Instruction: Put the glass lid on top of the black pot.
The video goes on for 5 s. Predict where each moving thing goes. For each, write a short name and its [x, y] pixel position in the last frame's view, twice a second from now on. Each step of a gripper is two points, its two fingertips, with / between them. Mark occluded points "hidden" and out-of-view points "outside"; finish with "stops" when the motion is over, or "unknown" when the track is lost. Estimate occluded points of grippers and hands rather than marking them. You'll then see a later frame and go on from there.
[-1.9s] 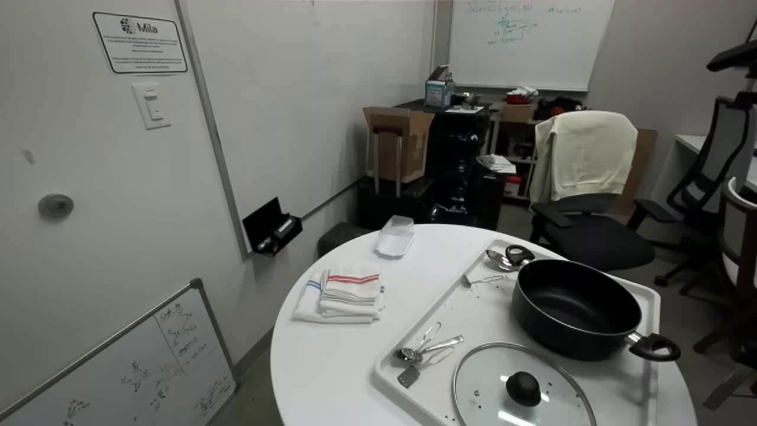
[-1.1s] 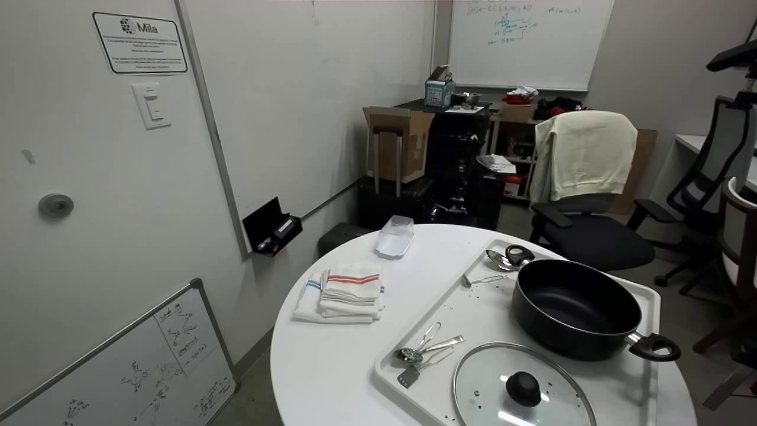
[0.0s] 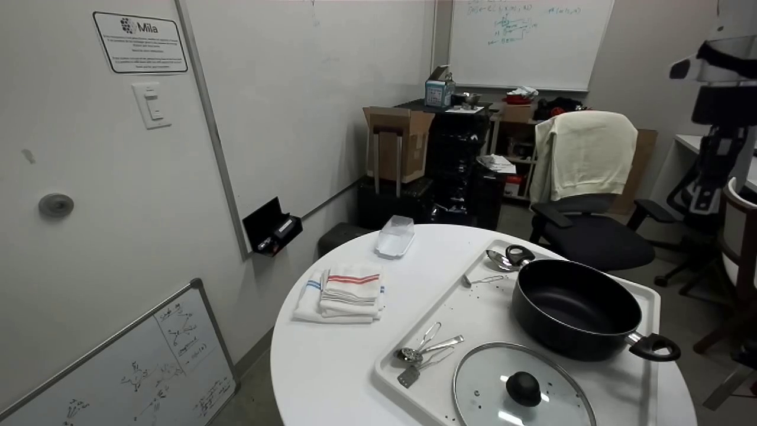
gripper: [699, 193]/[697, 211] [634, 244]/[637, 276] [591, 281]/[595, 320] [565, 317]/[570, 361] [553, 341]/[555, 387] [547, 352]/[548, 397] [534, 357]/[534, 402] [532, 362]/[532, 407] [531, 372]/[531, 403] [531, 375]/[531, 398] [534, 370]/[536, 394]

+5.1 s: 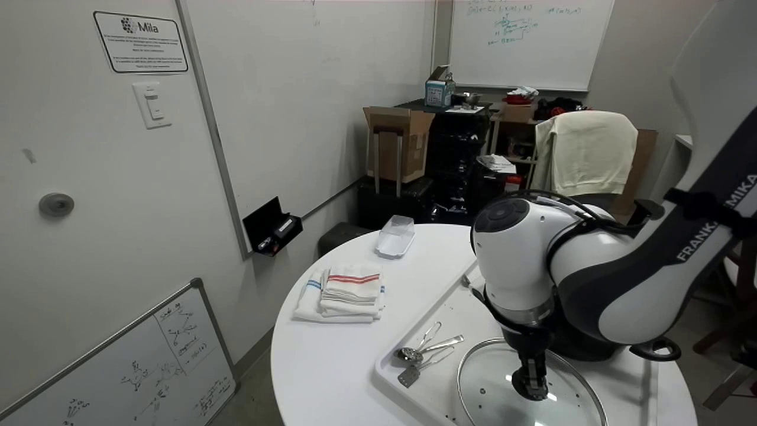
glass lid with black knob: [532, 394] [552, 383] [570, 368] [586, 343] [596, 303] [598, 285] [593, 279] [585, 284] [580, 289] stops
gripper: [536, 369]/[538, 393] [552, 352]/[557, 377] [568, 334]/[575, 359] [587, 310]/[592, 332] [600, 272]/[600, 290] [608, 256]/[605, 270] [603, 256]/[597, 269] [595, 264]/[588, 276] [590, 268]/[582, 280] stops

